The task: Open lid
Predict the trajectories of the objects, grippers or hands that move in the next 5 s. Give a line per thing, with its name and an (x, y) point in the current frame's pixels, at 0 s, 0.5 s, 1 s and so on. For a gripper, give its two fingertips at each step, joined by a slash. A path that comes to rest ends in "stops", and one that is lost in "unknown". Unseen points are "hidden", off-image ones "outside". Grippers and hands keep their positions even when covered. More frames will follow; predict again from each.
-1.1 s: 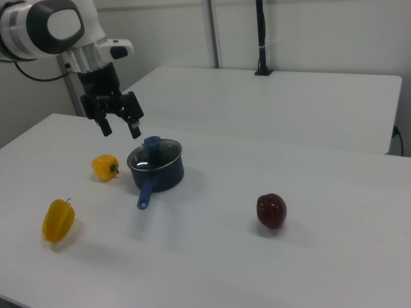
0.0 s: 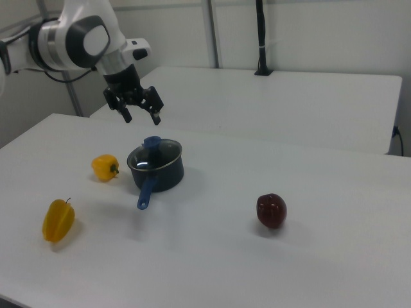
glass lid with blue knob: (154, 153) (154, 153) (154, 153) (154, 153) (153, 150) (151, 147) (176, 154) (192, 182) (198, 206) (197, 212) (196, 216)
gripper: (158, 123)/(132, 122) (171, 128)/(144, 129) (164, 136)/(138, 137) (163, 139)/(140, 140) (160, 141)/(143, 142) (158, 136)/(142, 136) (182, 131)/(165, 130) (207, 170)/(189, 167) (205, 201)/(188, 197) (209, 200)/(183, 195) (203, 171)/(176, 166)

